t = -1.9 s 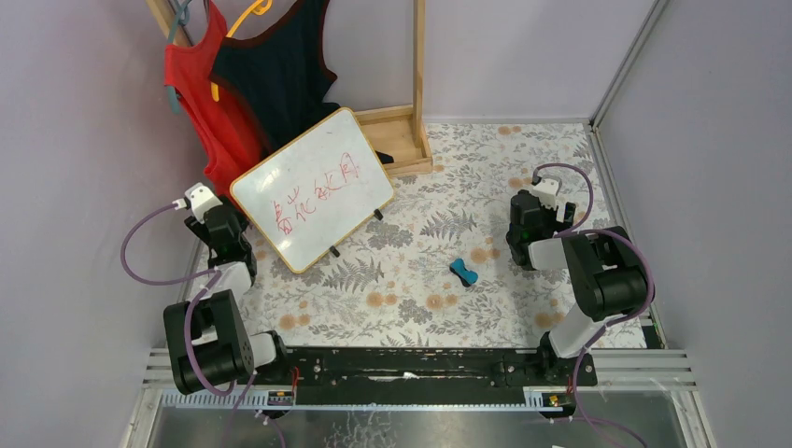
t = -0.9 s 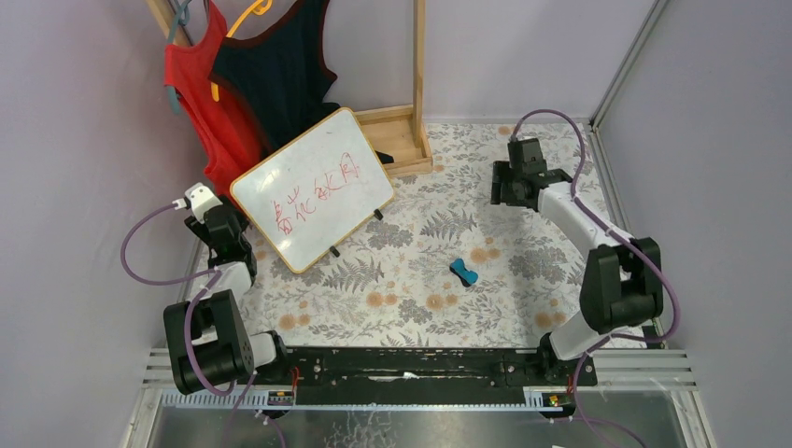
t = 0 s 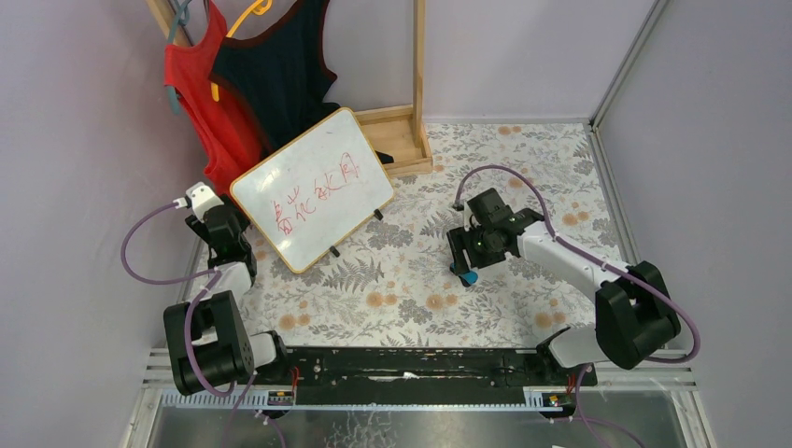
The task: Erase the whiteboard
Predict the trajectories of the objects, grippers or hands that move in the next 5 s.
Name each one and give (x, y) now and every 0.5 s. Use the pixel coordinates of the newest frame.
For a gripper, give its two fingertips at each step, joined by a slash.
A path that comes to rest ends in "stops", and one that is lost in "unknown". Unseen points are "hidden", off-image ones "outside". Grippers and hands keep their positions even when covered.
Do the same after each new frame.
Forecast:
blue eraser: (463, 272) (463, 272) (463, 272) (465, 272) (466, 271) (463, 262) (456, 251) (448, 244) (443, 243) stops
robot's left gripper: (211, 225)/(228, 214) (211, 225)/(228, 214) (211, 225)/(228, 214) (211, 225)/(228, 214) (211, 225)/(228, 214) (215, 224)/(233, 214) (196, 213)/(215, 206) (202, 211)/(213, 212) (218, 207)/(225, 211) (223, 193)/(230, 197) (230, 194)/(235, 197)
robot's right gripper: (453, 274)/(476, 269) (448, 274)/(471, 268) (449, 274)/(471, 269) (453, 276)/(470, 272) (458, 275)/(467, 273) (462, 264)/(463, 264) (452, 253)/(452, 253) (444, 243)/(444, 243) (439, 243)/(439, 242) stops

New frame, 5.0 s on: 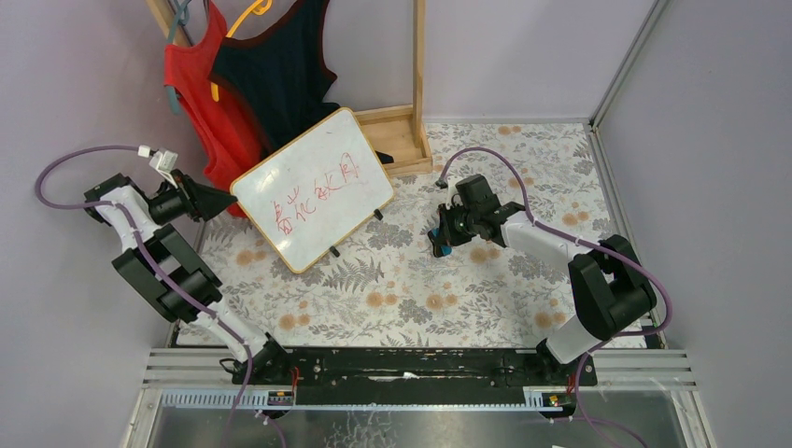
blue eraser: (439, 243) (439, 243) (439, 243) (438, 239) (424, 205) (385, 166) (347, 165) (346, 161) (353, 153) (334, 164) (334, 164)
robot's left gripper: (229, 194)/(235, 197) (241, 189)/(246, 193) (249, 186)/(251, 188) stops
robot's right gripper: (436, 243)/(436, 243) (435, 243)/(436, 243) (435, 243)/(436, 243) (434, 241)/(434, 241) (421, 210)/(421, 210) (382, 154)/(383, 154) (340, 163)/(341, 163) (344, 161)/(344, 161) (351, 151)/(352, 151) (334, 163)/(334, 162) (325, 171)/(325, 171)

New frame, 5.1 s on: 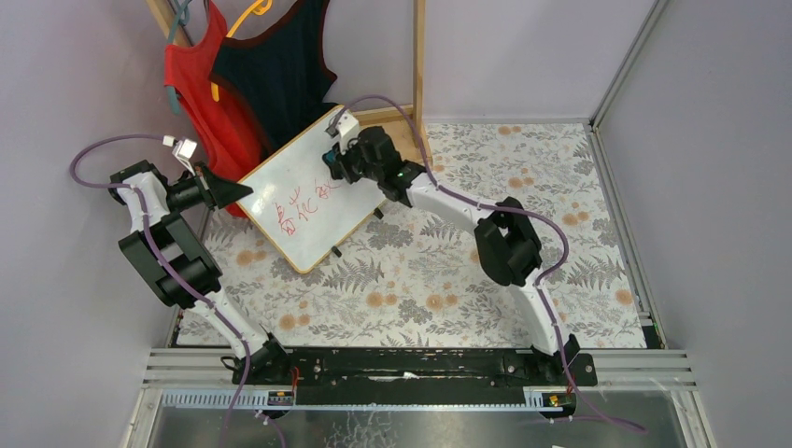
blue eraser: (334, 163) (378, 144) (382, 153) (374, 156) (347, 164) (342, 171) (358, 166) (358, 166) (334, 181) (370, 161) (371, 163)
robot's right gripper: (331, 165)/(331, 165) (374, 142)/(374, 142) (377, 153)/(378, 152) (372, 158)/(372, 158) (345, 163)/(345, 163) (338, 172)/(338, 171) (356, 166)/(356, 166) (353, 168)/(353, 167) (332, 183)/(332, 183) (364, 162)/(364, 161) (370, 162)/(370, 162)

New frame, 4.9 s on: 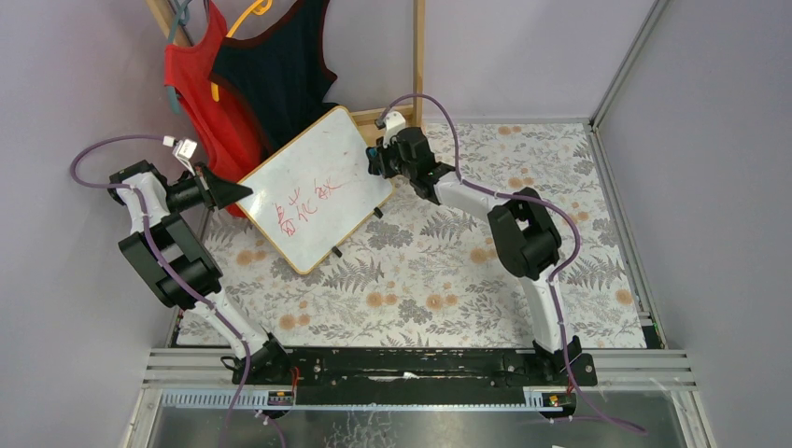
blue eraser: (375, 161) (345, 181) (344, 182) (349, 177) (308, 203) (312, 194) (333, 174) (350, 162) (328, 184) (326, 194) (346, 183)
robot's right gripper: (371, 161)/(371, 161) (339, 184)/(339, 184) (347, 180)/(347, 179) (356, 173)/(356, 173) (298, 210)/(299, 210) (309, 198)/(309, 198) (335, 169)/(335, 169) (347, 164)/(347, 164) (323, 186)/(323, 185) (323, 196)/(323, 196) (348, 182)/(349, 182)

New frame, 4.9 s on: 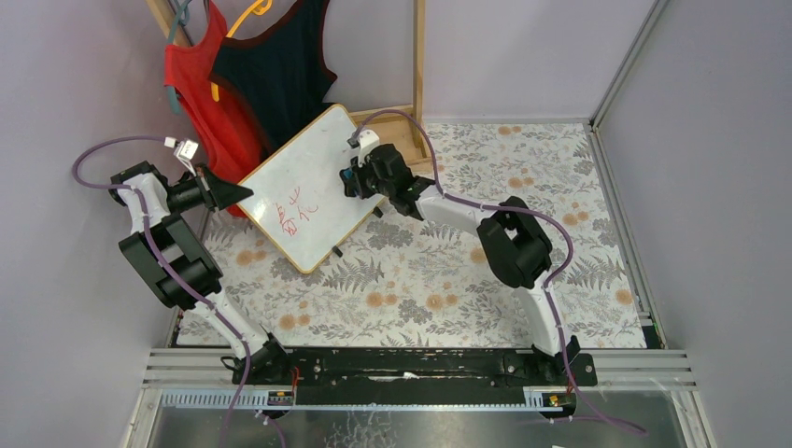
blue eraser: (349, 182) (335, 189) (301, 219) (305, 221) (323, 206) (316, 196) (297, 201) (291, 202) (303, 189) (315, 176) (295, 198)
robot's right gripper: (348, 182)/(348, 182) (340, 187)/(340, 186) (292, 226)/(293, 226) (297, 226)/(298, 226) (331, 198)/(331, 198) (314, 199)/(314, 199) (284, 208)/(285, 208) (288, 204)/(288, 204) (300, 193)/(300, 192) (316, 174)/(316, 174) (296, 191)/(297, 191)

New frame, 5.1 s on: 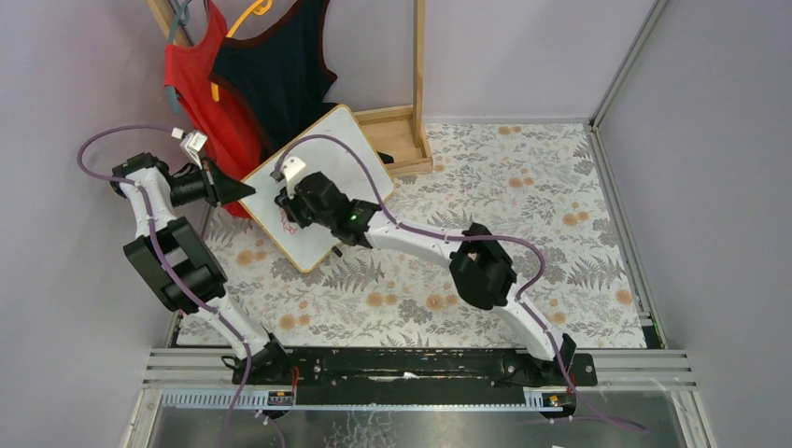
blue eraser: (286, 207) (278, 216) (291, 206) (299, 195) (276, 216) (279, 212) (315, 170) (314, 186) (295, 215) (303, 210) (328, 187)
robot's right gripper: (284, 207)/(284, 206) (275, 222)/(275, 222) (294, 203)/(294, 203) (301, 193)/(301, 193) (271, 221)/(271, 221) (274, 218)/(274, 218) (313, 170)/(313, 170) (325, 170)/(326, 170) (291, 213)/(292, 213) (293, 219)/(294, 219) (329, 185)/(329, 185)

